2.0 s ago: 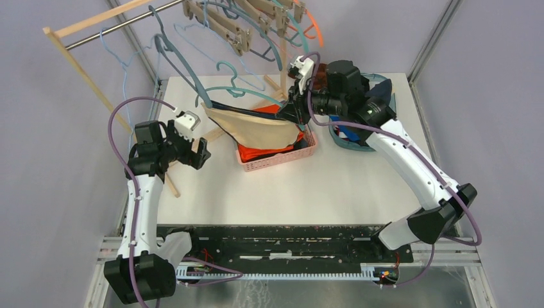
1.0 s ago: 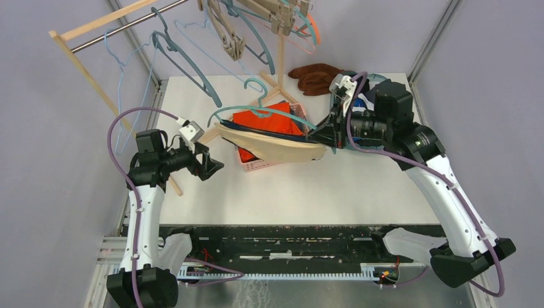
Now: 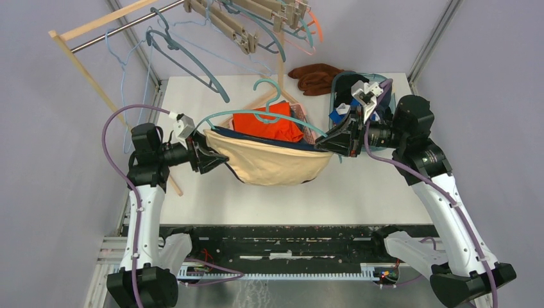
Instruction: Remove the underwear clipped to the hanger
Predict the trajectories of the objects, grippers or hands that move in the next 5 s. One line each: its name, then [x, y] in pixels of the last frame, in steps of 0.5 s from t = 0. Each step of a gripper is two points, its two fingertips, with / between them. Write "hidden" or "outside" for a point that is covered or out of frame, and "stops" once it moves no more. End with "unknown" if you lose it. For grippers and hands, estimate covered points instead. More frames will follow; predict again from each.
teal plastic hanger: [269, 117] [270, 112] [269, 108] [268, 109] [272, 106] [279, 108] [279, 106] [277, 103] [278, 101] stops
beige underwear with navy trim: [268, 157] [269, 149] [268, 142] [268, 148] [273, 147] [278, 146] [278, 144] [277, 143] stops
robot's left gripper: [224, 146]/[229, 158] [225, 146]/[226, 153] [225, 144]/[225, 154] [220, 134]/[223, 153] [200, 117]/[214, 141] [209, 121]/[220, 141] [205, 112]/[218, 131] [213, 123]/[222, 138] [218, 126]/[221, 135] [219, 131]/[219, 131] [215, 126]/[215, 126]
robot's right gripper: [316, 142]/[316, 141] [317, 138]/[318, 136] [316, 136]/[317, 134] [318, 137]/[318, 135] [323, 129]/[324, 127] [330, 135]/[330, 133] [331, 136]/[331, 135] [332, 132]/[332, 130] [330, 128]/[331, 126] stops

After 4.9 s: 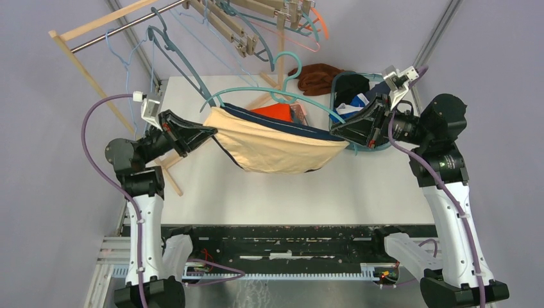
teal plastic hanger: [279, 98] [278, 96] [278, 94] [277, 92] [279, 93] [282, 94] [285, 99] [287, 112] [296, 140] [289, 133] [263, 100]
beige underwear with navy trim: [275, 140] [271, 138] [268, 135] [264, 132] [265, 136] [267, 141] [335, 179] [348, 220] stops
robot's left gripper: [216, 128]/[216, 128] [209, 124]/[209, 124] [197, 120]/[197, 120] [189, 119]/[189, 119] [184, 122]/[184, 122] [187, 127]/[187, 127] [176, 121]/[183, 124] [196, 129]/[212, 137] [209, 142]/[226, 155] [203, 141]/[221, 155] [198, 142]/[218, 156]
robot's right gripper: [332, 127]/[332, 126] [333, 123]/[333, 121] [333, 120]/[333, 119] [333, 120]/[333, 119] [336, 124]/[337, 122] [340, 125]/[340, 123] [339, 123]/[339, 121] [336, 130]/[336, 129] [340, 152]/[341, 150] [327, 143]/[328, 141] [292, 102]/[293, 100]

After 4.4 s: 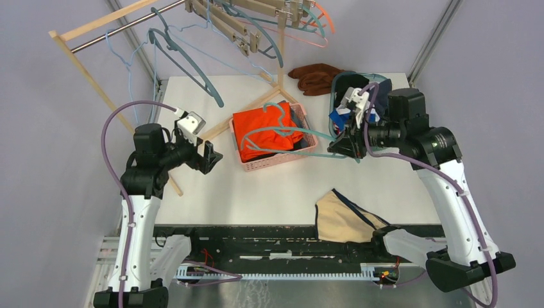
teal plastic hanger: [292, 137] [266, 104] [240, 71] [213, 37] [205, 38] [197, 40] [192, 45] [189, 48] [190, 53] stops
robot's left gripper: [204, 141]/[222, 155] [199, 142]/[218, 156] [195, 143]/[216, 157] [194, 144]/[215, 160] [194, 146]/[215, 162] [194, 147]/[215, 163] [194, 148]/[215, 164] [194, 148]/[215, 165] [192, 148]/[214, 164] [191, 139]/[214, 152] [192, 142]/[215, 154]
robot's right gripper: [329, 146]/[330, 144] [295, 106]/[296, 105] [266, 64]/[267, 62] [242, 52]/[244, 50] [228, 56]/[230, 54] [223, 63]/[225, 62] [218, 72]/[220, 70] [219, 81]/[233, 67] [248, 104]/[266, 77] [304, 149]/[317, 123] [329, 207]/[334, 185]

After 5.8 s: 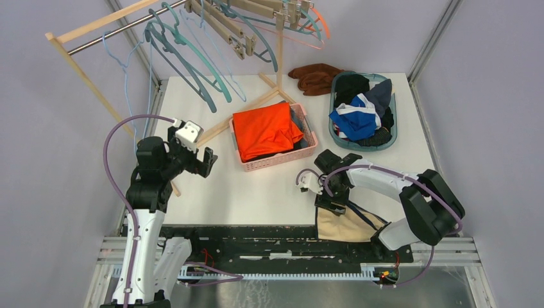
beige underwear with navy trim: [348, 220] [346, 195] [343, 171] [346, 146] [359, 122] [371, 97] [375, 110] stops
robot's right gripper: [337, 215]/[339, 200] [334, 204]/[334, 204] [335, 171]/[335, 171] [371, 106]/[371, 106] [399, 52]/[399, 52] [378, 75]/[378, 75] [375, 119]/[375, 119] [371, 124]/[381, 118] [377, 110]/[388, 104] [372, 124]/[381, 121] [370, 120]/[387, 114]

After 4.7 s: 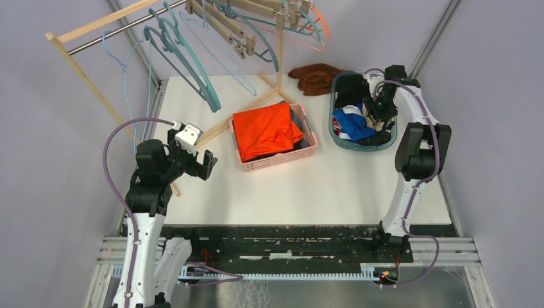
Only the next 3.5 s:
robot's left gripper: [194, 145]/[216, 158] [186, 146]/[210, 157] [177, 140]/[204, 147] [178, 139]/[205, 146] [175, 141]/[202, 146] stops
robot's right gripper: [371, 125]/[382, 121] [370, 116]/[391, 107] [357, 129]/[379, 120] [364, 149]/[389, 142] [367, 149]/[394, 144] [377, 151]/[407, 146] stops

